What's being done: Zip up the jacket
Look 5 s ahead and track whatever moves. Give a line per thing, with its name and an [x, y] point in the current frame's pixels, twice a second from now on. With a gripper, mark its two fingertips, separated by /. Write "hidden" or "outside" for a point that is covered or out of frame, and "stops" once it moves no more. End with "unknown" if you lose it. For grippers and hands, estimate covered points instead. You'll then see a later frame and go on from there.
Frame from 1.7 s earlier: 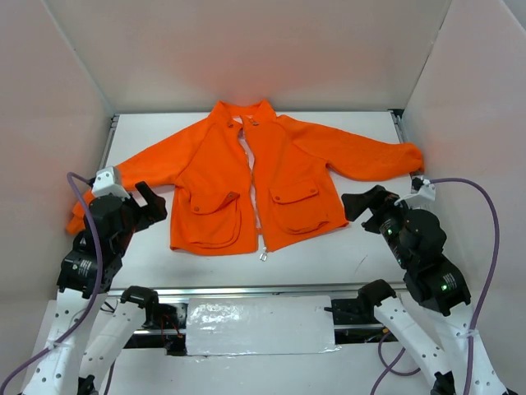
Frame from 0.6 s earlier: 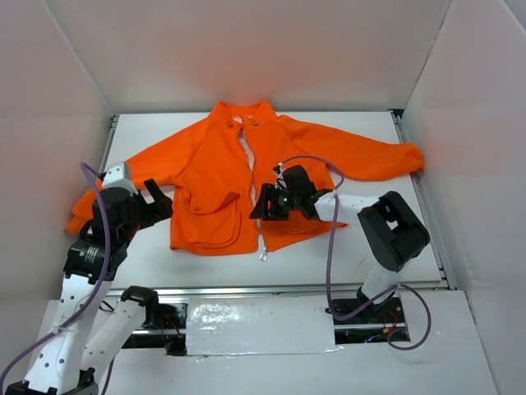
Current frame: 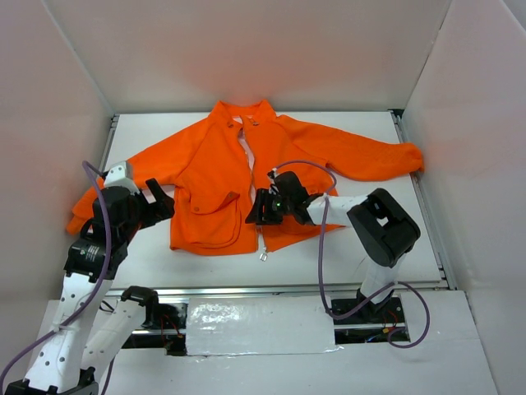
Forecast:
robot's left gripper: [144, 208]/[172, 199] [144, 208]/[172, 200] [175, 213]/[197, 209] [211, 238]/[224, 237] [219, 237]/[229, 237] [218, 246]/[228, 245] [219, 244]/[227, 243] [220, 242]/[227, 242] [223, 244]/[225, 244] [225, 240]/[226, 240] [226, 235]/[226, 234]
robot's right gripper: [246, 221]/[256, 223] [250, 226]/[250, 226] [239, 215]/[239, 215] [228, 215]/[228, 215] [223, 221]/[223, 221] [223, 222]/[223, 222] [223, 222]/[223, 222] [223, 224]/[223, 224] [223, 224]/[223, 224] [224, 224]/[230, 227] [248, 222]/[257, 223]

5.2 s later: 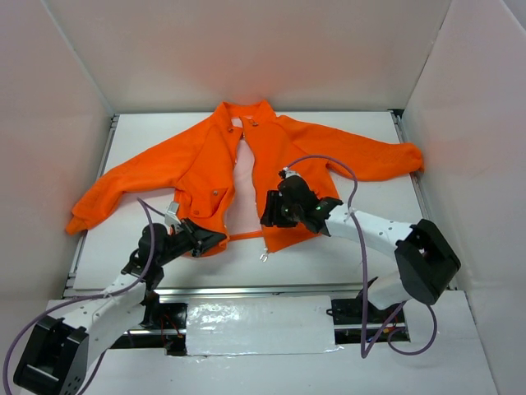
robot's left gripper: [224, 236]/[224, 235] [216, 232]/[217, 232] [215, 239]/[216, 239] [216, 239]/[216, 239] [216, 238]/[217, 238] [225, 223]/[225, 223] [233, 222]/[234, 222] [237, 221]/[237, 221] stops
robot's right gripper: [261, 222]/[273, 222] [268, 240]/[280, 237] [269, 243]/[281, 239] [269, 246]/[274, 243] [267, 245]/[267, 245] [259, 234]/[259, 234] [253, 235]/[253, 235] [248, 231]/[248, 231] stops

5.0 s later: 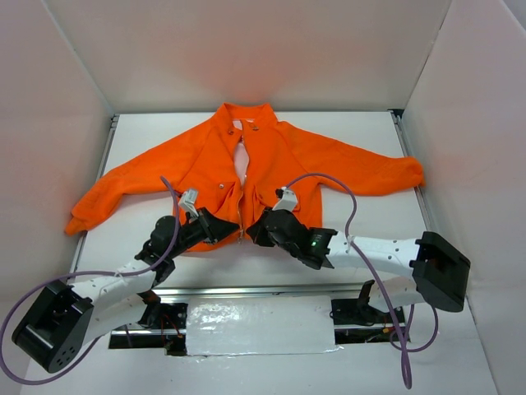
robot's left gripper: [237, 225]/[237, 225] [237, 226]/[237, 226] [218, 217]/[219, 217] [197, 230]/[197, 230] [197, 226]/[198, 226] [198, 227]/[199, 227] [199, 226]/[200, 226] [200, 227]/[200, 227] [200, 227]/[201, 227] stops
robot's right gripper: [249, 230]/[249, 230] [249, 229]/[249, 229] [244, 239]/[246, 238] [263, 243]/[266, 243] [286, 220]/[290, 222] [257, 223]/[264, 220] [257, 244]/[267, 235] [258, 247]/[267, 238] [255, 246]/[264, 238] [255, 245]/[257, 243] [257, 243]/[257, 243]

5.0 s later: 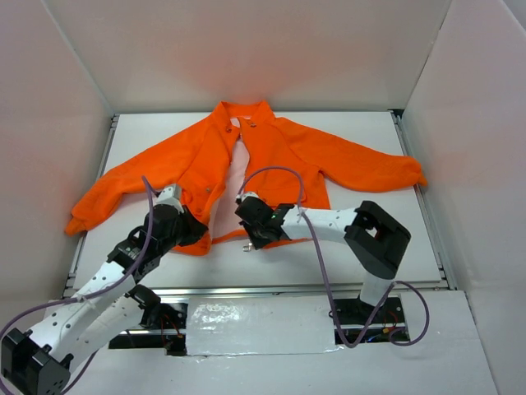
robot's left gripper: [205, 227]/[205, 227] [223, 214]/[224, 214] [230, 213]/[231, 213] [233, 214]/[233, 214] [234, 216]/[234, 216] [234, 215]/[234, 215] [234, 216]/[235, 216] [235, 217]/[236, 217] [237, 219]/[237, 219] [236, 230]/[237, 230] [237, 240]/[238, 240]
robot's right gripper: [257, 243]/[257, 243] [255, 228]/[255, 228] [249, 229]/[249, 229] [244, 227]/[244, 227] [244, 227]/[244, 227] [245, 225]/[245, 225] [246, 224]/[246, 224] [247, 222]/[247, 222] [248, 222]/[248, 222] [248, 227]/[248, 227] [248, 236]/[248, 236]

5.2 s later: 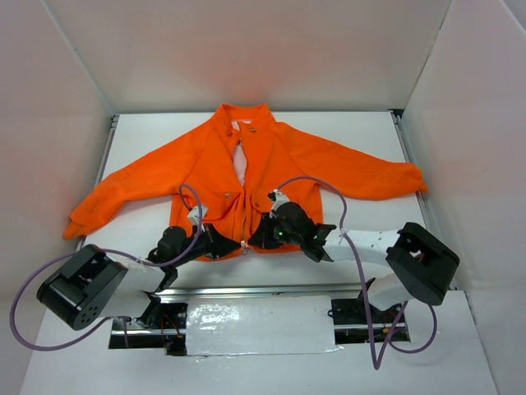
robot's right gripper: [250, 241]/[250, 241] [246, 245]/[253, 244] [244, 251]/[254, 249] [240, 263]/[250, 263] [237, 264]/[246, 266] [234, 259]/[243, 260] [237, 261]/[244, 262] [238, 260]/[244, 261] [238, 261]/[244, 261] [237, 265]/[244, 264] [235, 266]/[242, 264]

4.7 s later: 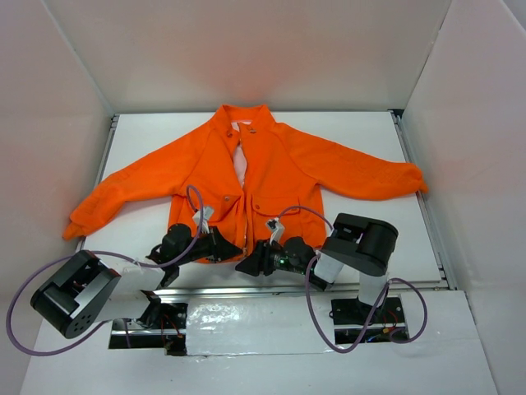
robot's left gripper: [241, 250]/[241, 250] [242, 250]/[242, 250] [239, 250]/[240, 250] [242, 251]/[243, 251] [244, 251]/[244, 251] [244, 252]/[244, 252] [243, 253]/[244, 253] [248, 251]/[248, 250] [252, 262]/[253, 262] [256, 251]/[256, 250] [256, 257]/[256, 256]
robot's right gripper: [236, 267]/[243, 265] [235, 264]/[243, 261] [236, 265]/[243, 261] [239, 263]/[247, 260] [244, 261]/[247, 259] [247, 263]/[249, 262] [245, 265]/[252, 263] [248, 255]/[254, 252] [257, 250]/[262, 248] [256, 249]/[261, 248] [256, 257]/[262, 260]

